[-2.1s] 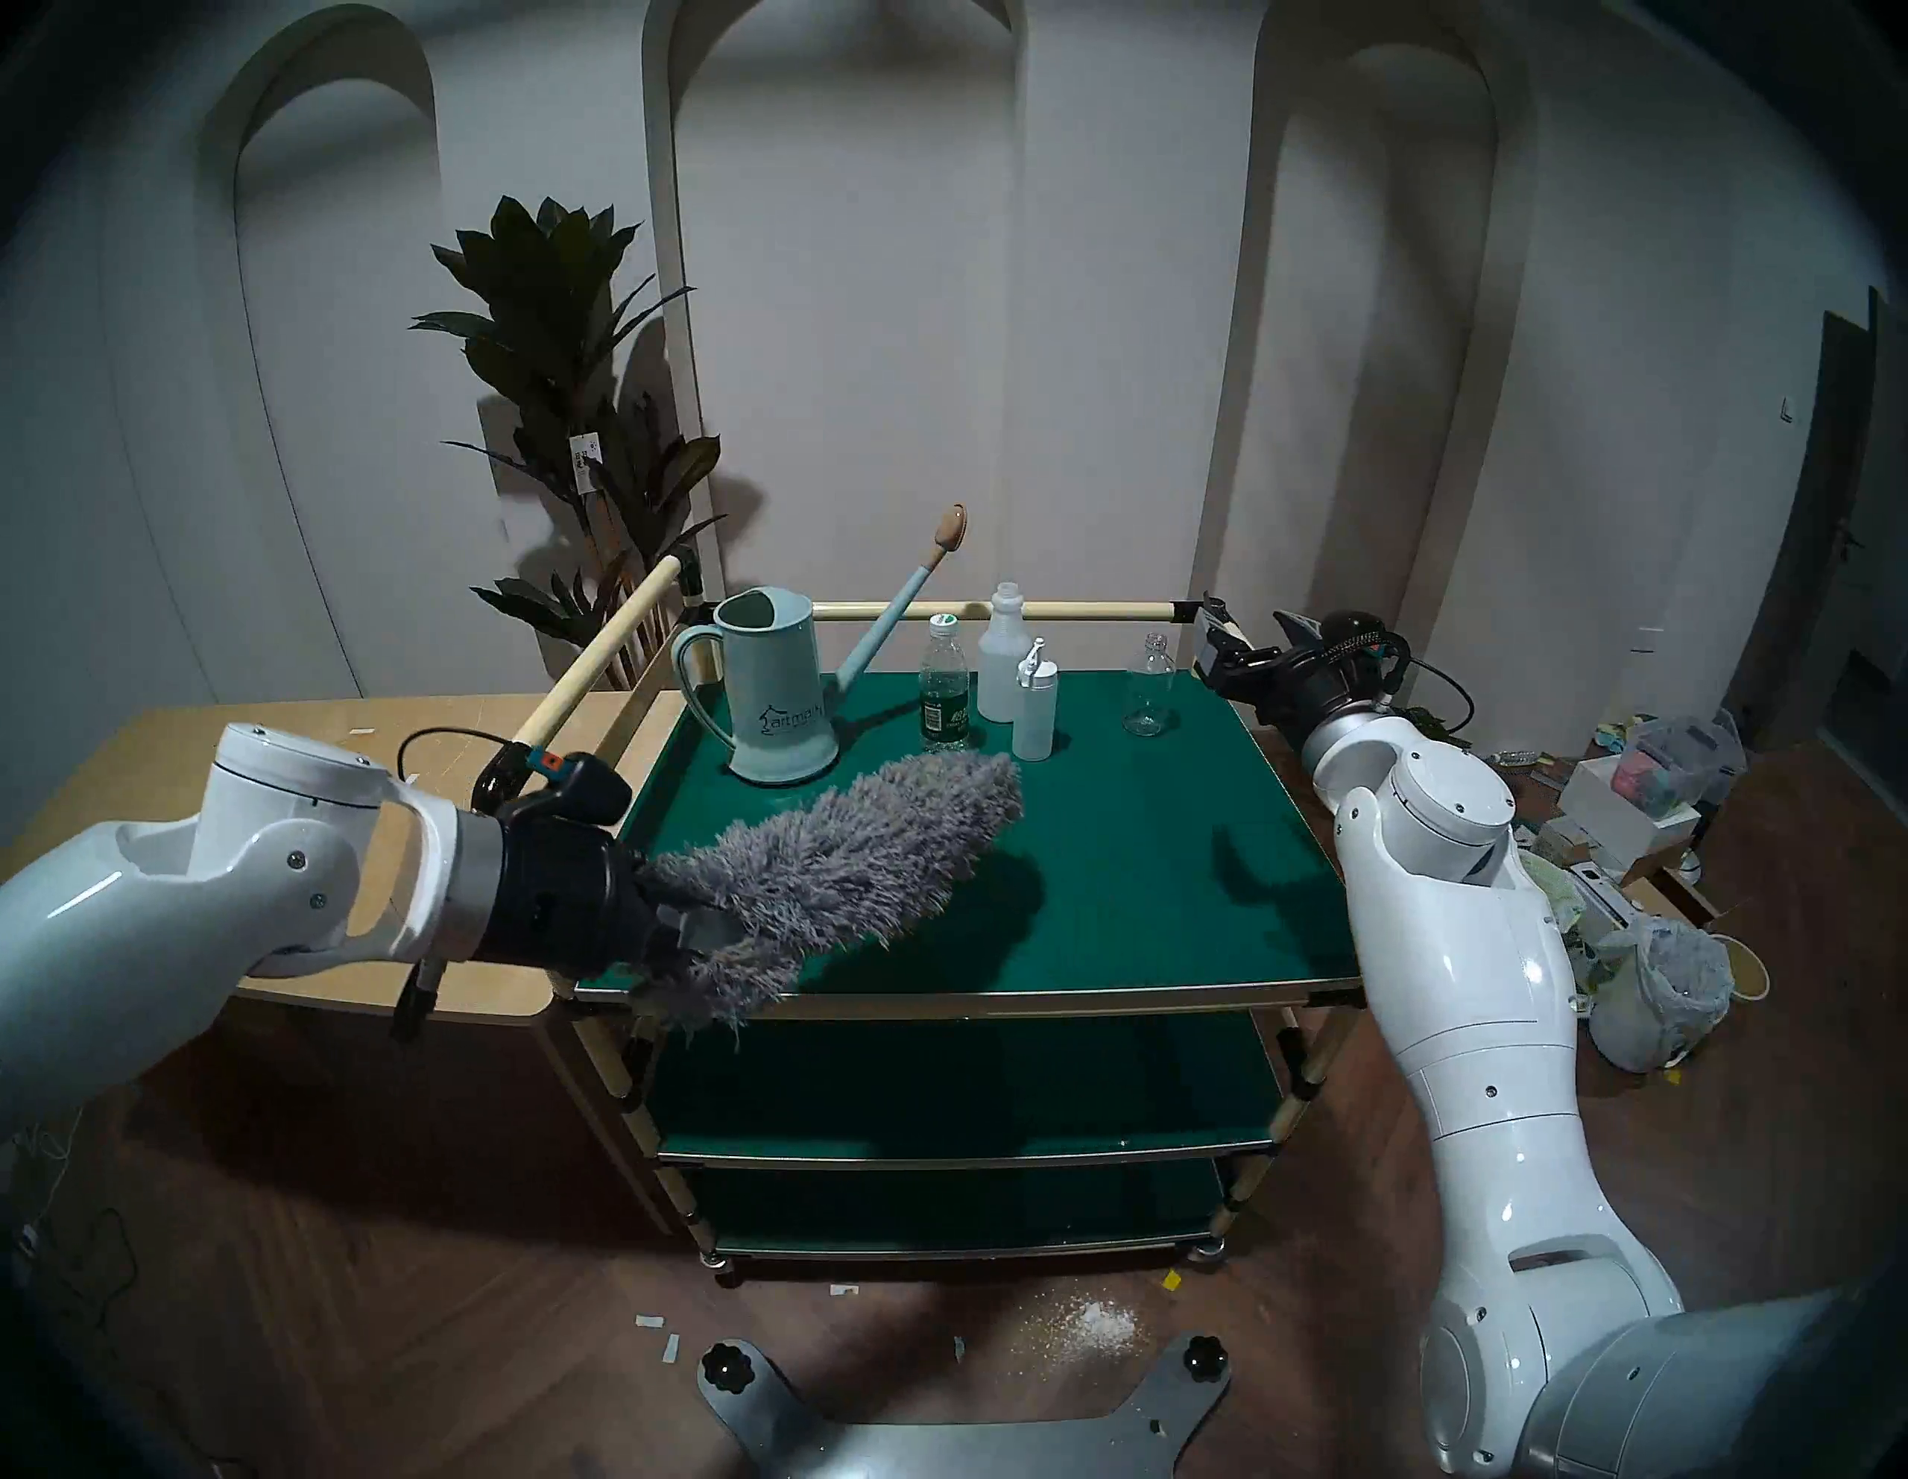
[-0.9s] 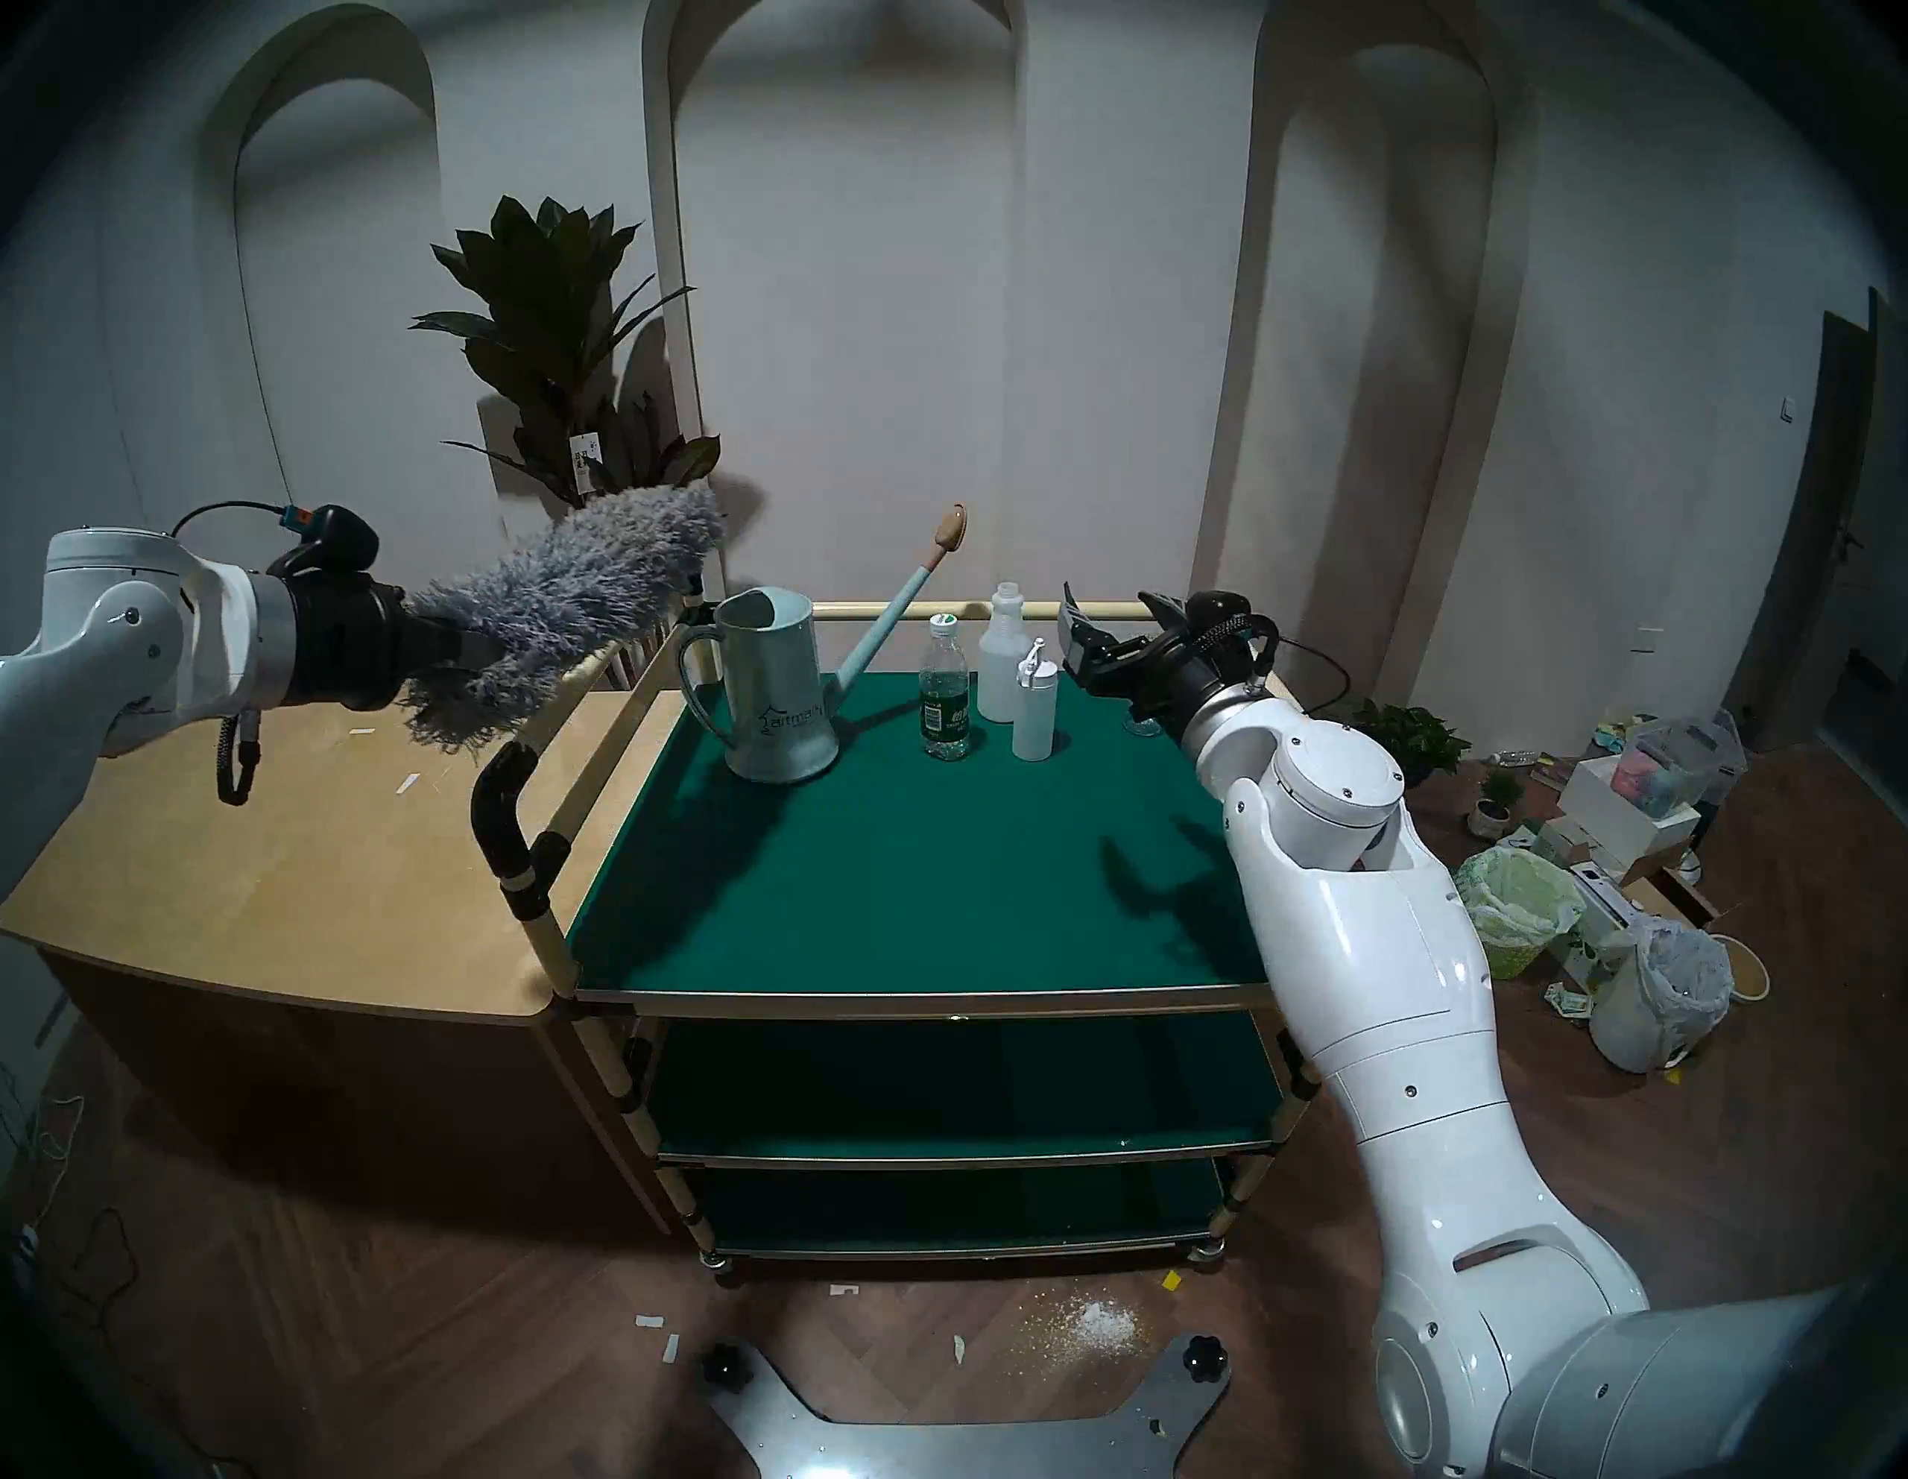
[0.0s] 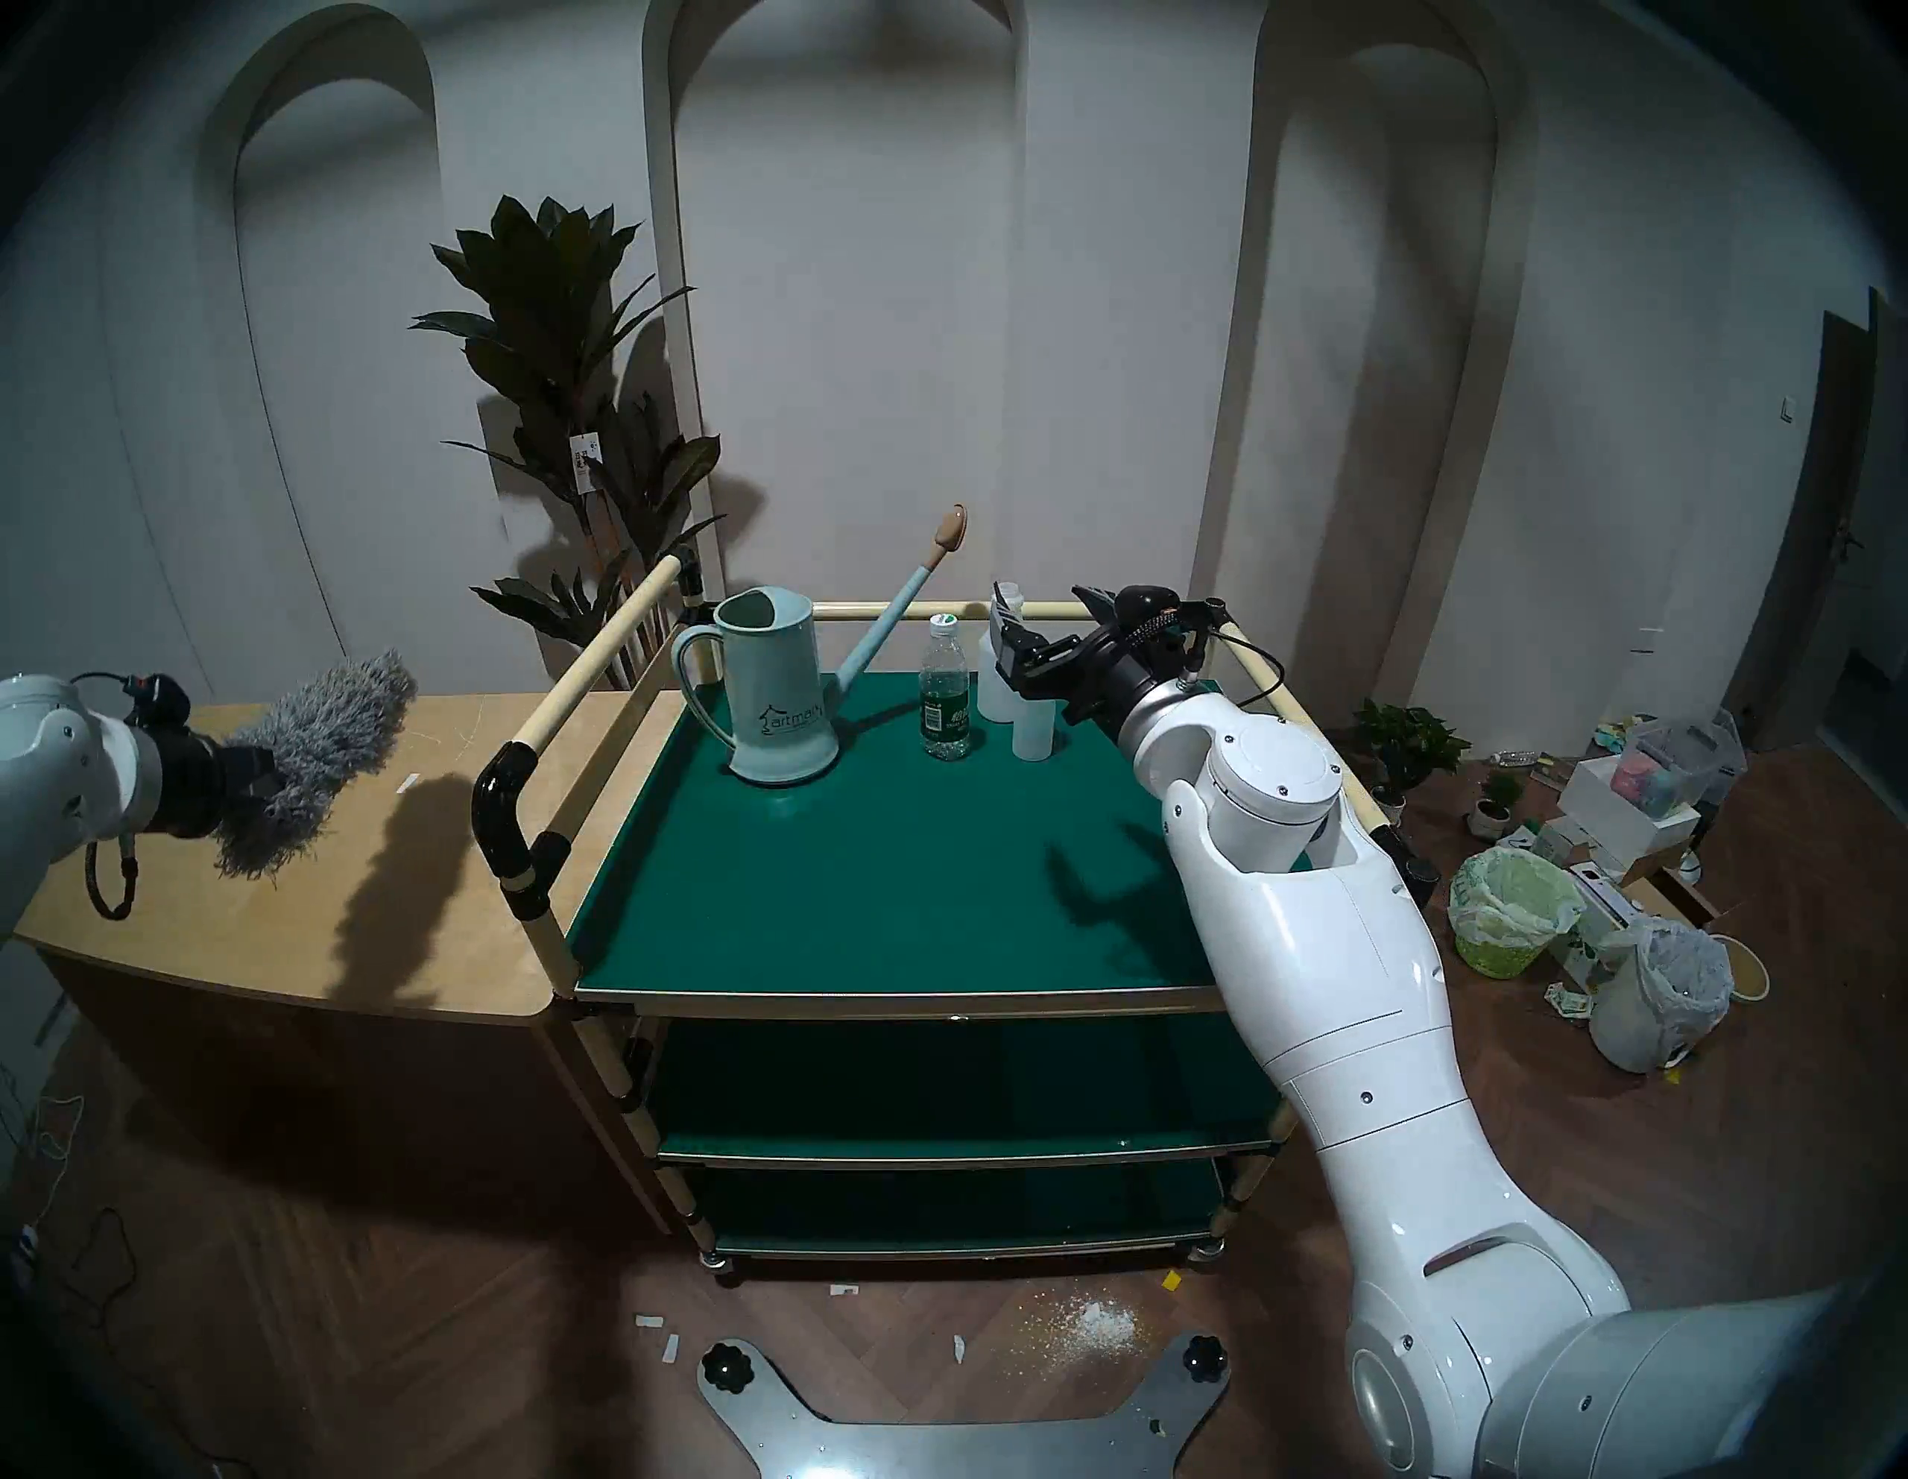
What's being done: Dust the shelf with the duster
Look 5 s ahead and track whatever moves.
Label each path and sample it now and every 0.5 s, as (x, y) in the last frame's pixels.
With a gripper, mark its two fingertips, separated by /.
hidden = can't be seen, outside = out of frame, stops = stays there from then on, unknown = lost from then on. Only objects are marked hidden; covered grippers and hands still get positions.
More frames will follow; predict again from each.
gray fluffy duster: (310, 760) (316, 838) (337, 820) (376, 805) (402, 853) (423, 862) (450, 877) (463, 882) (475, 887) stops
robot's left gripper: (257, 797)/(260, 796) (264, 883)/(266, 882) (288, 874)/(290, 873) (323, 878)/(325, 877) (345, 936)/(347, 936) (365, 933)/(367, 933) (400, 940)/(402, 940) (415, 934)/(417, 934) (434, 946)/(436, 946) (428, 943)/(447, 941) (409, 919)/(462, 915)
robot's right gripper: (1059, 587)/(982, 604) (1058, 579)/(978, 596) (1061, 574)/(979, 592) (1075, 583)/(988, 599) (1100, 601)/(1008, 610) (1113, 604)/(1020, 611) (1131, 611)/(1038, 614) (1144, 653)/(1056, 650) stops

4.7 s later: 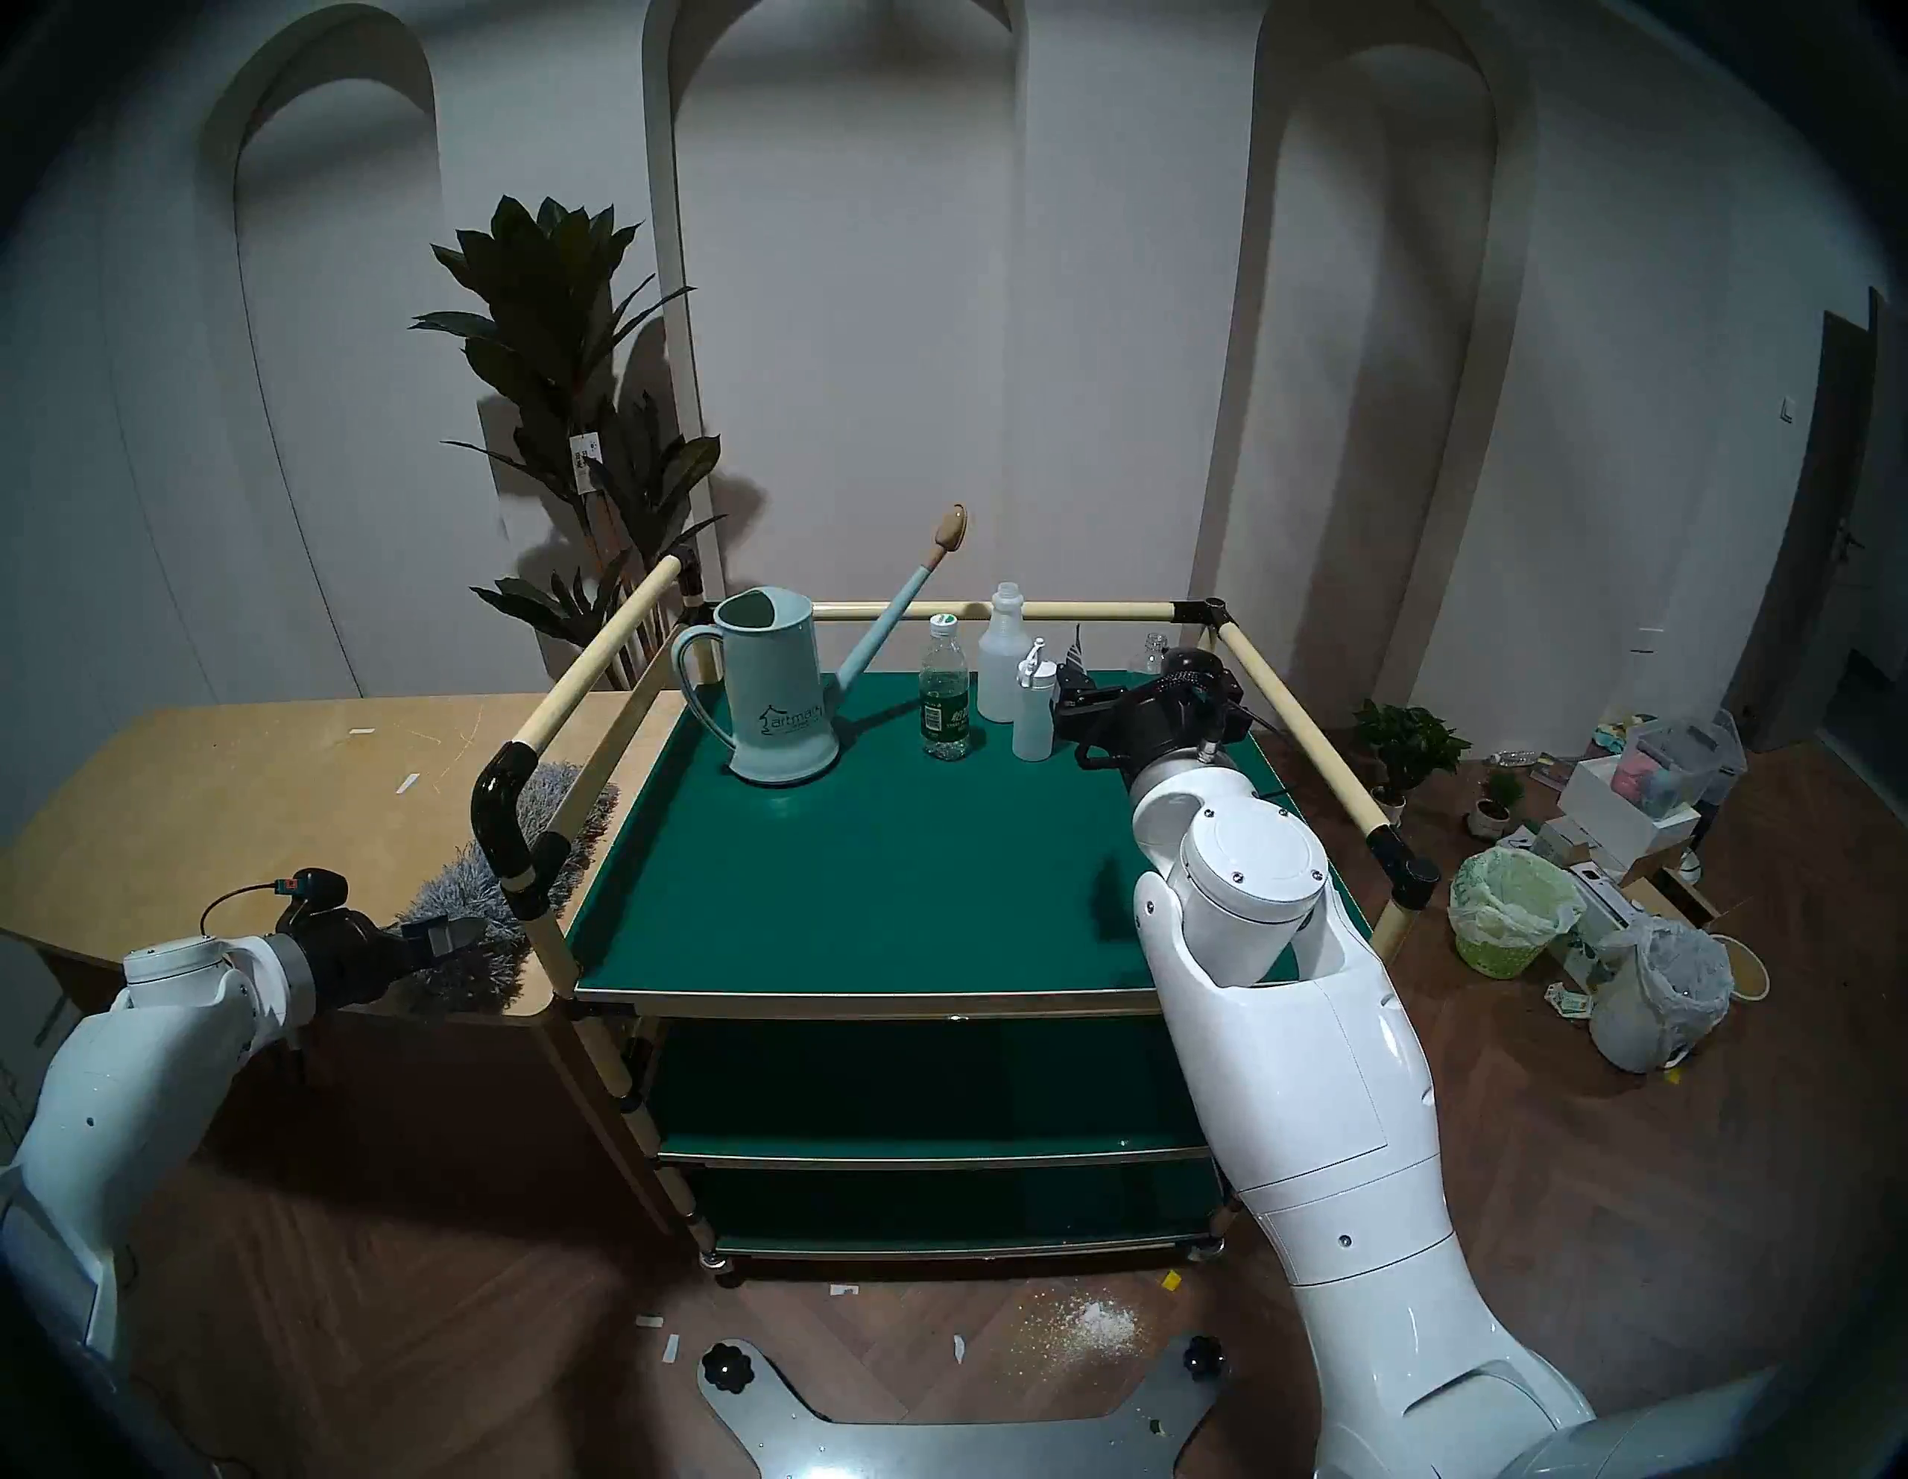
gray fluffy duster: (489, 892) (477, 886) (459, 898) (462, 916) stops
robot's left gripper: (415, 934)/(469, 928) (373, 907)/(428, 902) (348, 887)/(401, 881) (328, 857)/(385, 847) (278, 682)/(344, 686) (399, 584)/(474, 605) (498, 580)/(586, 604) (530, 597)/(623, 613) (557, 607)/(652, 615) (581, 598)/(674, 597) (592, 608)/(680, 596)
robot's right gripper: (1151, 647)/(1062, 644) (1152, 649)/(1064, 648) (1148, 657)/(1061, 656) (1165, 656)/(1078, 654) (1182, 656)/(1096, 652) (1194, 657)/(1110, 650) (1196, 660)/(1115, 651) (1190, 666)/(1112, 655) (1189, 677)/(1113, 664) (1194, 687)/(1120, 672) (1190, 698)/(1119, 682)

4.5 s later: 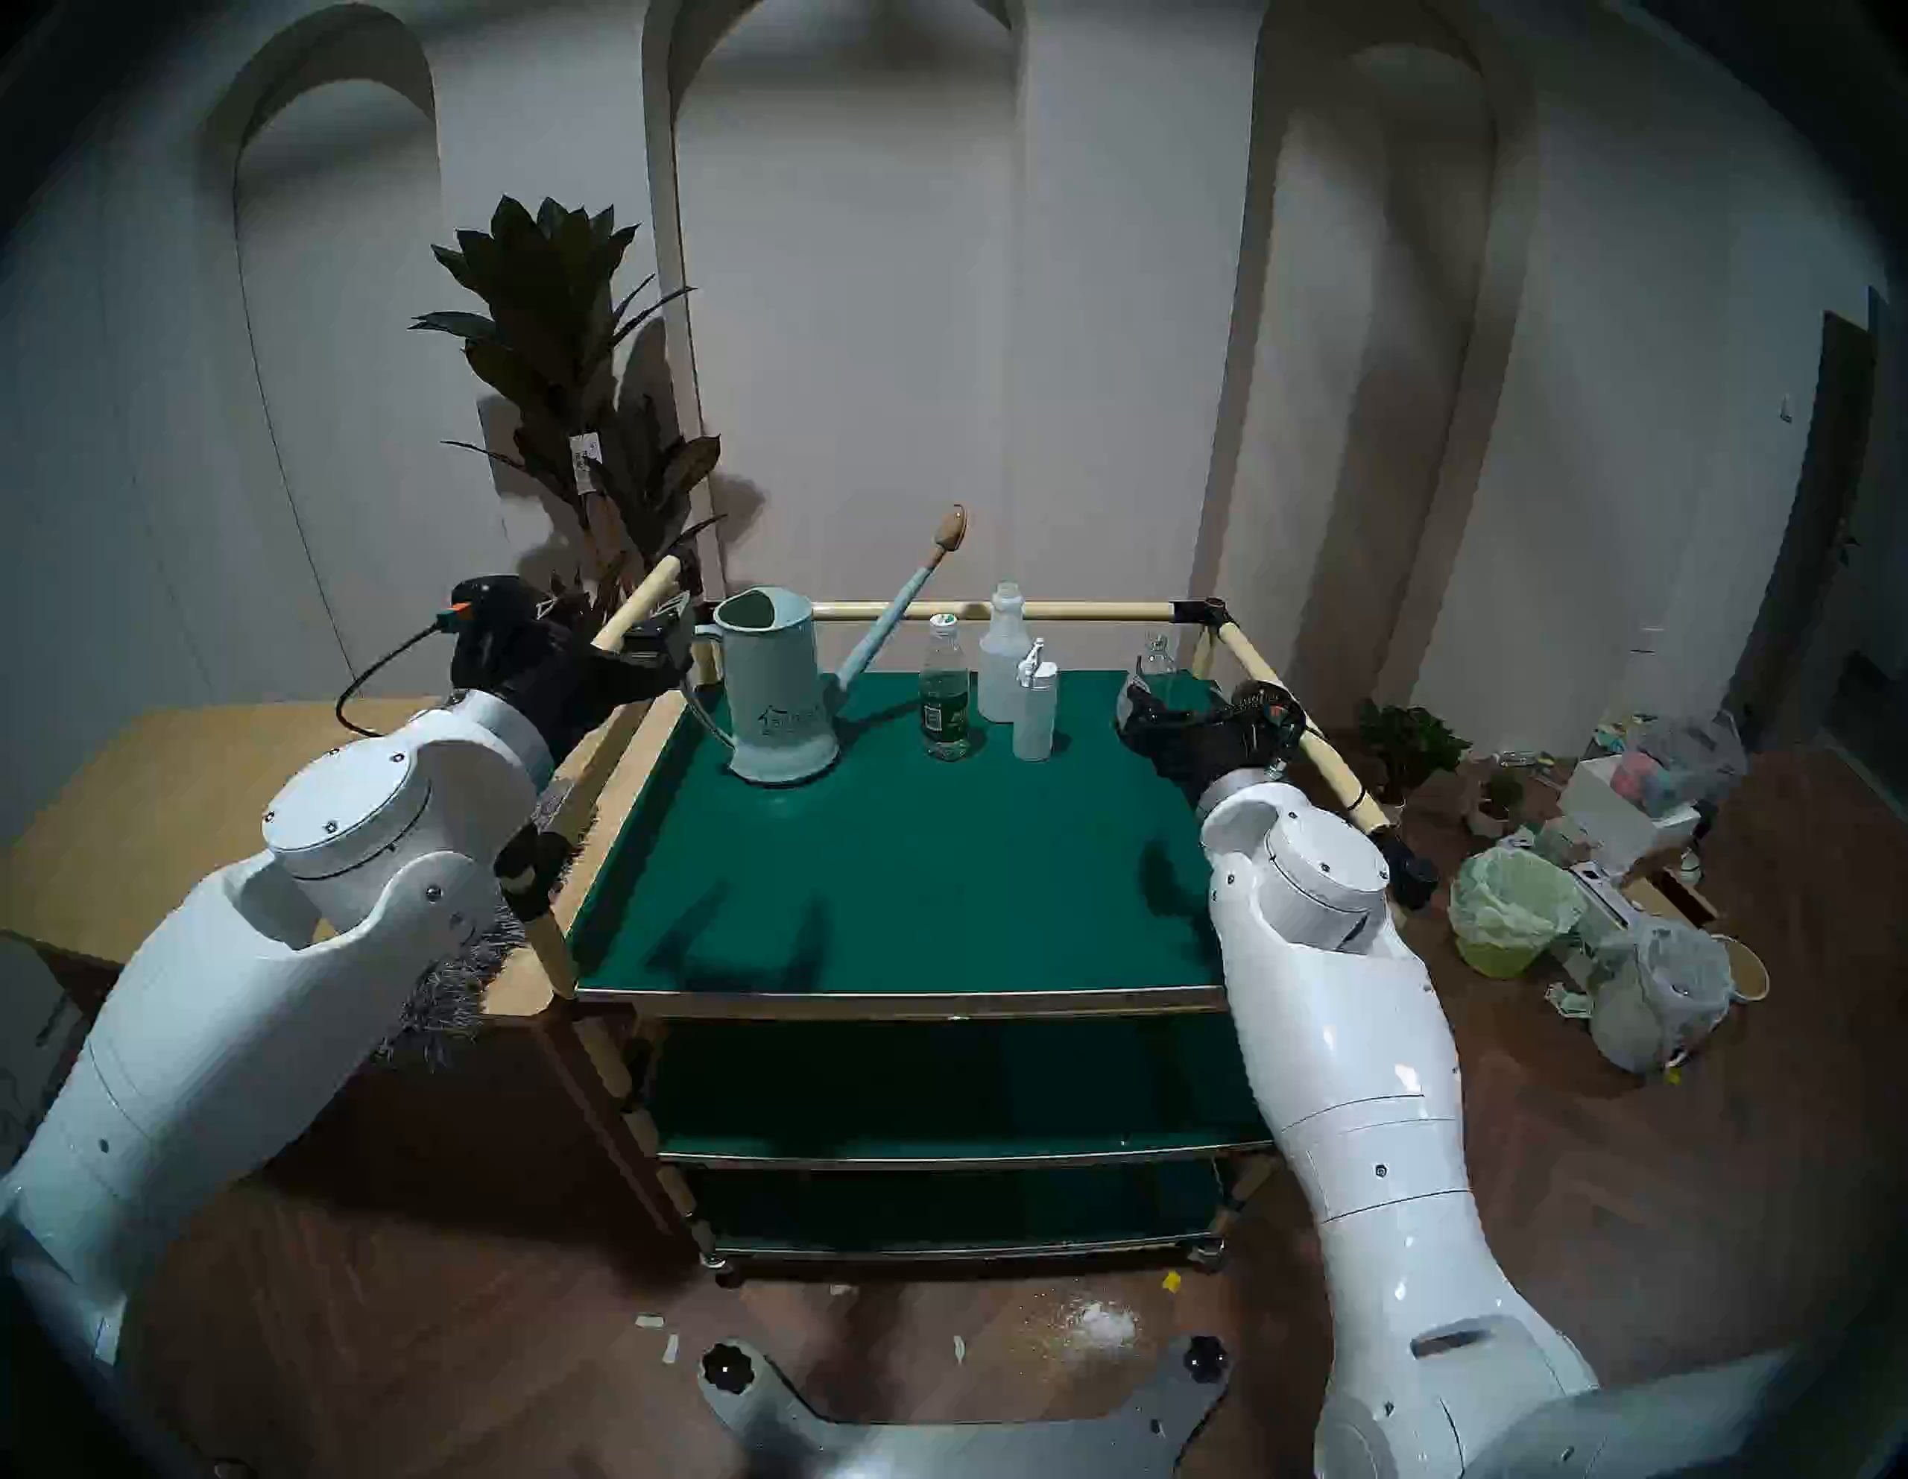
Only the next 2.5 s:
robot's left gripper: (581, 598)/(674, 597) (592, 608)/(680, 596) (639, 615)/(722, 594) (688, 631)/(767, 607) (777, 617)/(863, 623) (717, 583)/(805, 598)
robot's right gripper: (1194, 687)/(1120, 672) (1190, 698)/(1119, 682) (1189, 709)/(1120, 692) (1192, 714)/(1123, 696) (1191, 721)/(1124, 701) (1164, 716)/(1098, 699)

